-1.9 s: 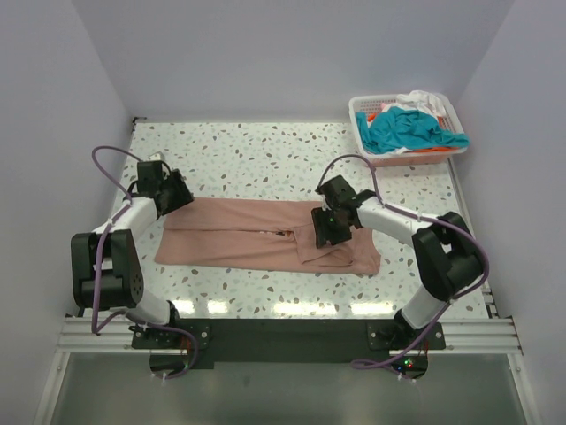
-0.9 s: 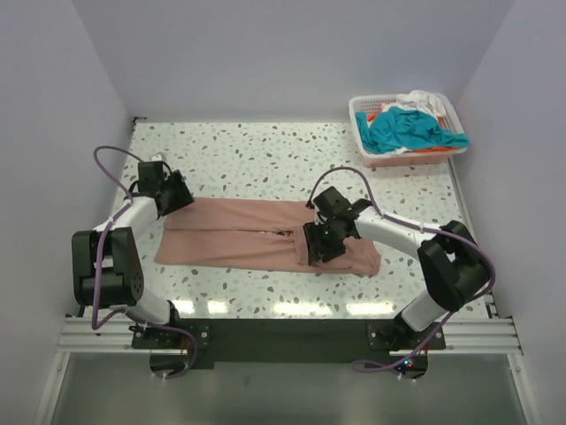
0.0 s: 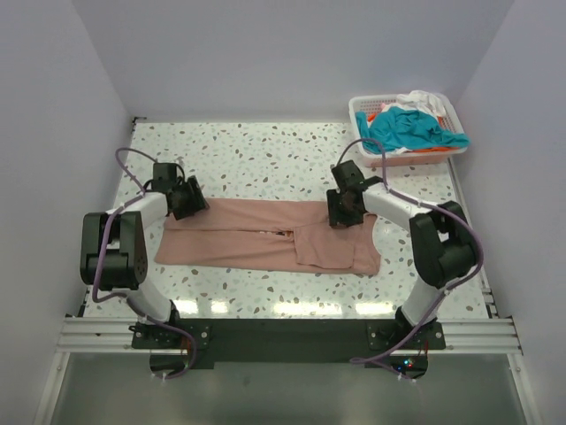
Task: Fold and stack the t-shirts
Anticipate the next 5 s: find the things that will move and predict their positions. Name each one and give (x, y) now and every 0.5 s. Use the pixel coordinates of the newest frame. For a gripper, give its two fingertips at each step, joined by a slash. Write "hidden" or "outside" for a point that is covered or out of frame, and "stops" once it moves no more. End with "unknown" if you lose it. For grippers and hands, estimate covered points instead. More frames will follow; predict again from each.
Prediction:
dusty pink t-shirt: (268, 236) (262, 229) (254, 221) (254, 220) (255, 220) (256, 217) (258, 209) (271, 204) (281, 208) stops
robot's left gripper: (193, 212)/(208, 206) (178, 230)/(193, 222) (176, 241)/(191, 233) (183, 232)/(199, 226) (193, 236)/(209, 230) (197, 239)/(212, 233) (212, 237)/(227, 233) (237, 236)/(250, 235) (254, 245)/(266, 246) (241, 261)/(256, 261) (233, 251)/(250, 251)
robot's right gripper: (332, 226)/(346, 225) (317, 200)/(330, 198) (297, 168)/(311, 168) (295, 165)/(310, 165) (301, 177)/(317, 177) (305, 186)/(320, 187) (307, 168)/(321, 171) (310, 153)/(324, 155) (309, 151)/(324, 154) (307, 152)/(323, 155) (304, 157)/(321, 159)

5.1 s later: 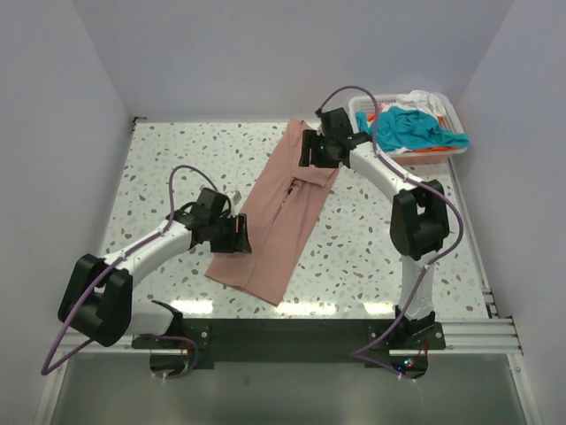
dusty pink t-shirt: (281, 211) (281, 211) (285, 210) (294, 211) stops
robot's left gripper: (235, 251)/(251, 251) (247, 265)/(263, 266) (257, 273)/(272, 275) (289, 276)/(303, 280) (283, 255)/(301, 261) (247, 272)/(264, 275) (242, 282)/(259, 285) (241, 283)/(258, 286) (242, 284)/(258, 287) (247, 290)/(259, 291) (254, 293)/(254, 293)
robot's right gripper: (300, 165)/(318, 166) (298, 184)/(315, 185) (297, 186)/(313, 186) (296, 182)/(313, 181) (308, 181)/(326, 179) (326, 272)/(343, 269) (323, 293)/(337, 291) (322, 297)/(333, 296) (326, 296)/(327, 296) stops

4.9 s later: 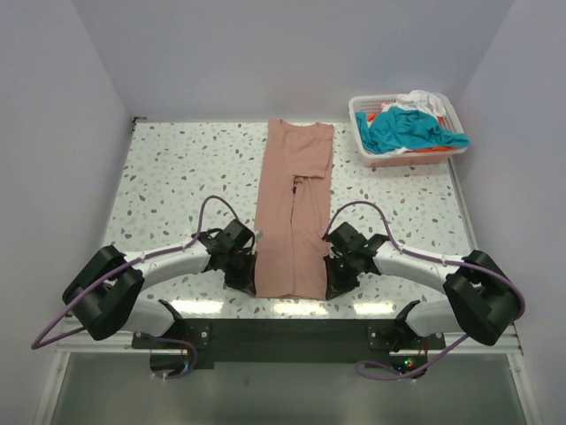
dusty pink t-shirt: (294, 212) (294, 216) (295, 206) (296, 195) (297, 185) (297, 179) stops
robot's left gripper: (254, 293)/(254, 293) (249, 293)/(249, 293) (259, 267)/(259, 267) (257, 239)/(257, 239) (264, 197)/(264, 197) (266, 173)/(266, 173) (267, 174)/(267, 174) (252, 177)/(267, 173) (245, 200)/(261, 196) (243, 212)/(258, 209) (245, 214)/(260, 210)
robot's right gripper: (327, 298)/(327, 298) (329, 304)/(329, 304) (327, 276)/(327, 276) (326, 243)/(326, 243) (324, 198)/(324, 198) (327, 183)/(327, 183) (329, 183)/(329, 183) (323, 170)/(340, 171) (319, 197)/(336, 199) (321, 217)/(336, 220) (320, 224)/(332, 227)

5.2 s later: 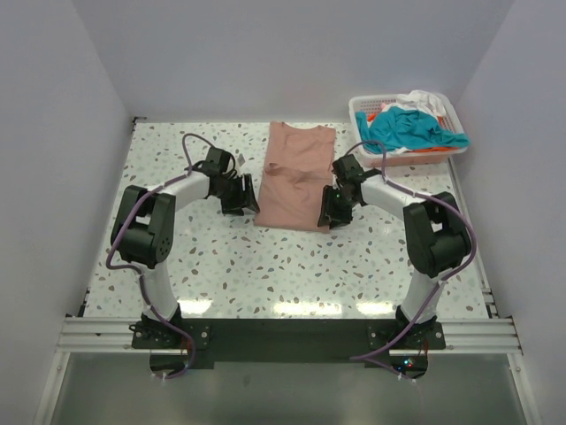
dusty pink t-shirt: (296, 178) (296, 178) (296, 178) (297, 178) (297, 178) (298, 176) (296, 180) (295, 206) (296, 219) (297, 215) (298, 208)
robot's left gripper: (244, 213)/(259, 210) (248, 215)/(262, 212) (248, 215)/(260, 214) (253, 219)/(262, 218) (257, 223)/(262, 223) (261, 219)/(261, 219) (256, 201)/(256, 201) (247, 221)/(247, 221) (251, 212)/(251, 212) (257, 190)/(257, 190) (261, 177)/(261, 177)
robot's right gripper: (319, 224)/(329, 227) (322, 229)/(330, 231) (325, 230)/(327, 231) (325, 230)/(327, 231) (325, 231)/(327, 231) (327, 229)/(328, 229) (334, 213)/(335, 213) (337, 231)/(337, 231) (337, 215)/(337, 215) (336, 192)/(336, 192) (331, 178)/(331, 178)

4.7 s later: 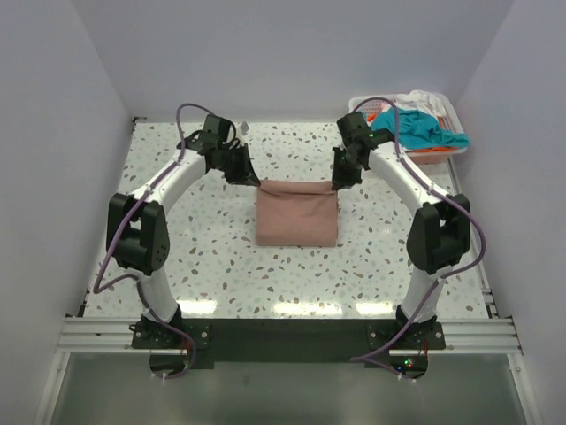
dusty pink t-shirt: (297, 213) (298, 205) (296, 204) (296, 204) (296, 204) (296, 204) (296, 204) (290, 198) (252, 177) (210, 158) (185, 151)
robot's left gripper: (259, 183)/(259, 183) (261, 176)/(261, 176) (241, 176)/(256, 170) (246, 199)/(261, 193) (253, 207)/(266, 201) (251, 208)/(265, 201) (261, 204)/(269, 199) (265, 199)/(265, 199) (226, 179)/(226, 179) (166, 156)/(166, 156) (149, 153)/(149, 153)
robot's right gripper: (335, 188)/(335, 188) (331, 176)/(331, 176) (322, 168)/(339, 171) (305, 194)/(322, 196) (304, 206)/(320, 207) (304, 206)/(320, 207) (304, 206)/(320, 207) (303, 204)/(319, 205) (303, 193)/(320, 194) stops

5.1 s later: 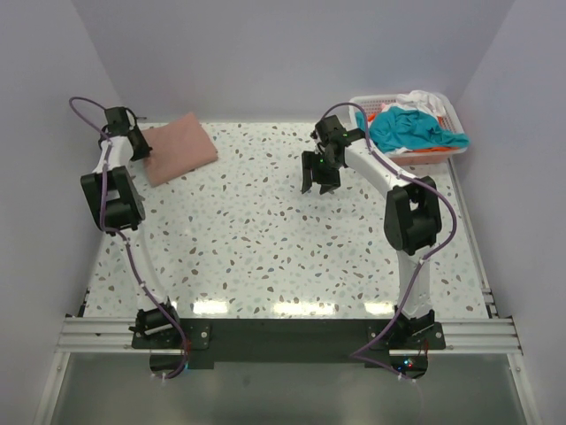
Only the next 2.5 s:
dusty pink t-shirt: (178, 149) (172, 150) (167, 151) (161, 151) stops
robot's left gripper: (147, 154)/(147, 154) (136, 161)/(136, 161) (109, 160)/(134, 149) (134, 160)/(163, 151) (207, 174)/(238, 174) (205, 176)/(236, 175)
robot's right gripper: (304, 192)/(320, 193) (304, 194)/(321, 195) (305, 196)/(322, 197) (309, 192)/(326, 193) (319, 194)/(337, 195) (326, 196)/(344, 197)

